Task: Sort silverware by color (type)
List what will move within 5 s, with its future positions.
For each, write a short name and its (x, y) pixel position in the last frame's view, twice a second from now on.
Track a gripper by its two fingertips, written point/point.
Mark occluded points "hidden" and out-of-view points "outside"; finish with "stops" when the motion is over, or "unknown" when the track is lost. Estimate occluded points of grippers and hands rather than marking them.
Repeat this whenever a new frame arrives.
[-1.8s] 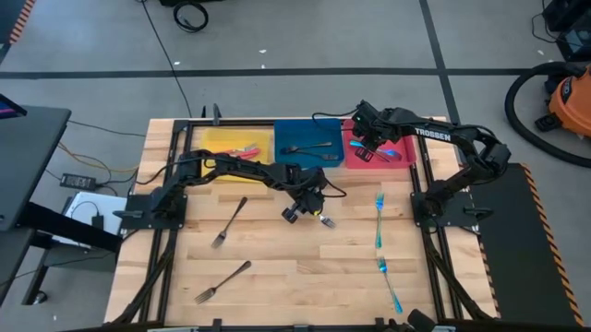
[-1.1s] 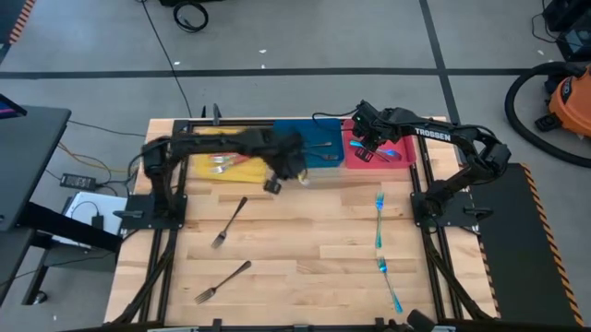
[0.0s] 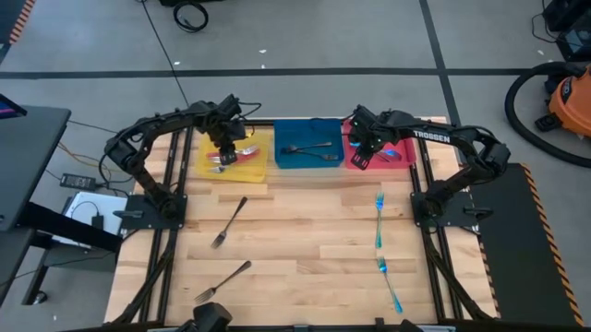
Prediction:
red-handled fork: (235, 140) (235, 153) stops
black fork: (230, 222) (230, 222) (230, 222) (230, 222) (230, 222) (231, 221) (239, 213) (246, 205) (260, 185) (279, 157) (297, 128)
robot's left gripper: (233, 151)/(233, 153) (234, 150)/(236, 155) (236, 152)/(239, 158) (233, 193)/(237, 200) (226, 212)/(231, 219) (225, 217)/(231, 223) (224, 220)/(227, 224) (238, 217)/(238, 217) (273, 164)/(273, 164) (288, 132)/(288, 132) (301, 121)/(301, 121)
robot's right gripper: (360, 155)/(363, 150) (356, 157)/(359, 152) (324, 168)/(325, 162) (322, 177)/(323, 171) (320, 180)/(321, 174) (319, 185)/(319, 178) (319, 186)/(319, 180) (318, 186)/(319, 180) (312, 184)/(313, 178) (321, 153)/(323, 146) (332, 141)/(335, 135)

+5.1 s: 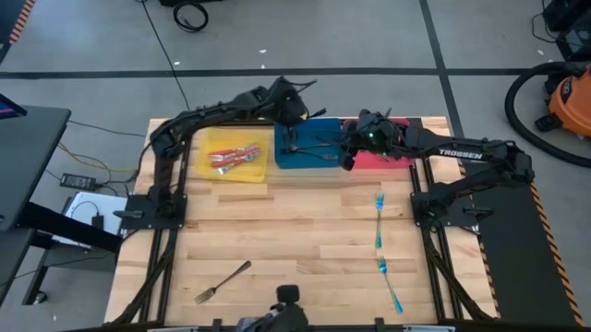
black fork: (301, 123) (298, 130) (301, 136) (305, 140) stops
iridescent blue fork: (379, 219) (379, 219) (379, 219) (379, 219) (379, 219) (379, 219) (379, 219) (379, 219) (380, 219) (381, 219) (387, 193)
robot's left gripper: (302, 121)/(302, 121) (298, 135)/(298, 135) (308, 142)/(308, 142) (309, 141)/(309, 142) (309, 140)/(309, 144) (301, 137)/(300, 140) (299, 140)/(298, 144) (302, 151)/(301, 155) (301, 154)/(300, 157) (298, 149)/(297, 153) (281, 143)/(280, 147)
robot's right gripper: (333, 140)/(336, 134) (337, 144)/(340, 138) (338, 145)/(341, 139) (337, 149)/(341, 143) (337, 151)/(340, 145) (358, 172)/(363, 169) (374, 206)/(380, 204) (378, 219)/(385, 219) (379, 219)/(385, 218) (381, 218)/(382, 218) (389, 192)/(390, 192)

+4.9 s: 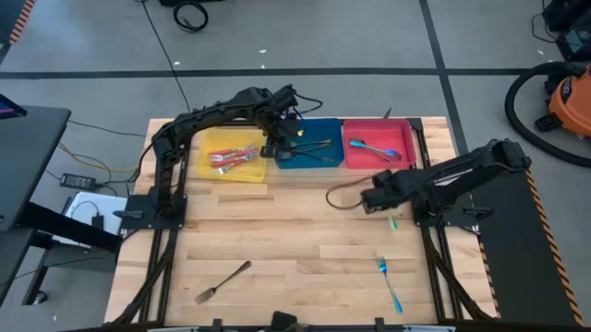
iridescent blue fork: (386, 204) (393, 149) (383, 136) (381, 147) (380, 148) (374, 149) stops
robot's left gripper: (285, 143)/(284, 147) (273, 145)/(273, 148) (273, 145)/(273, 148) (274, 145)/(273, 148) (277, 143)/(277, 146) (281, 140)/(281, 143) (281, 142)/(281, 148) (259, 175)/(260, 181) (250, 203)/(252, 209) (245, 240)/(249, 246) (233, 267)/(237, 273)
robot's right gripper: (385, 203)/(386, 203) (393, 147)/(394, 147) (379, 132)/(380, 132) (376, 146)/(377, 145) (376, 148)/(377, 146) (373, 142)/(375, 139) (372, 143)/(375, 138) (375, 145)/(378, 139) (374, 147)/(378, 141) stops

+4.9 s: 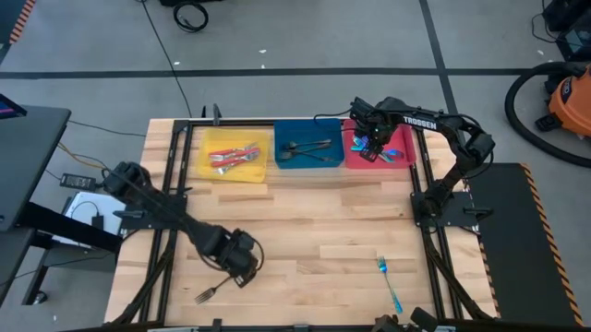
black fork: (223, 282) (223, 282) (223, 282) (226, 276) (244, 247) (256, 226) (268, 202) (278, 157) (289, 131) (297, 133) (300, 144)
robot's left gripper: (236, 263)/(240, 268) (227, 275)/(231, 281) (226, 275)/(231, 281) (229, 276)/(229, 276) (247, 248)/(247, 248) (253, 231)/(253, 231) (272, 202)/(272, 202) (284, 155)/(284, 155) (296, 124)/(296, 124) (304, 128)/(304, 128) (304, 142)/(304, 142)
robot's right gripper: (376, 150)/(379, 144) (376, 151)/(380, 145) (375, 152)/(378, 147) (374, 152)/(378, 147) (374, 152)/(377, 147) (374, 152)/(377, 147) (372, 151)/(376, 145) (361, 141)/(365, 136) (359, 132)/(364, 127) (362, 127)/(367, 122) (360, 125)/(365, 121)

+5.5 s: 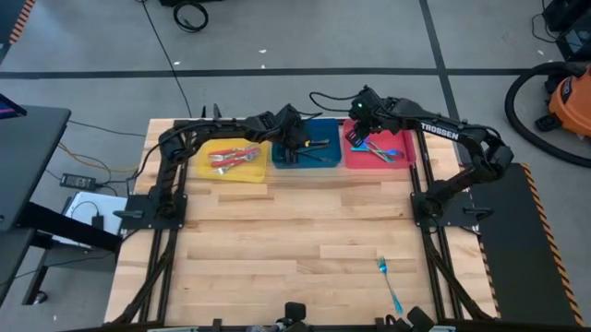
iridescent blue fork: (390, 284) (390, 284) (390, 284) (390, 284) (390, 284) (390, 284) (390, 284) (390, 284) (390, 284) hidden (402, 169)
robot's left gripper: (304, 146)/(304, 146) (305, 146)/(305, 147) (305, 145)/(305, 148) (305, 150)/(304, 154) (301, 175)/(300, 178) (298, 197)/(297, 200) (298, 213)/(296, 217) (298, 217)/(296, 221) (289, 216)/(287, 219) (287, 193)/(285, 196) (283, 168)/(282, 172)
robot's right gripper: (357, 128)/(362, 123) (356, 132)/(361, 127) (357, 133)/(362, 128) (368, 158)/(374, 153) (386, 214)/(392, 210) (382, 258)/(388, 254) (388, 285)/(395, 281) (389, 288)/(394, 285) (390, 284)/(390, 284) (397, 235)/(397, 235) (401, 170)/(401, 170)

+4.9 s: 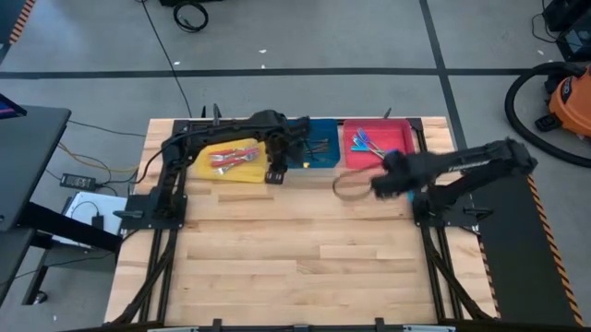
iridescent blue fork: (402, 181) (391, 157) (380, 146) (376, 148) stops
robot's left gripper: (284, 172)/(283, 175) (280, 159)/(279, 162) (277, 153)/(276, 156) (276, 154)/(275, 157) (272, 157)/(271, 160) (259, 152)/(259, 155) (235, 166)/(236, 168) (236, 174)/(236, 176) (240, 189)/(240, 191) (240, 197)/(240, 199) (239, 198)/(239, 200)
robot's right gripper: (400, 180)/(400, 180) (384, 139)/(384, 139) (379, 143)/(379, 143) (375, 153)/(377, 151) (370, 149)/(373, 146) (357, 125)/(359, 122) (376, 121)/(379, 117) (369, 153)/(371, 149) (363, 175)/(364, 171) (360, 188)/(361, 184) (360, 189)/(360, 185)

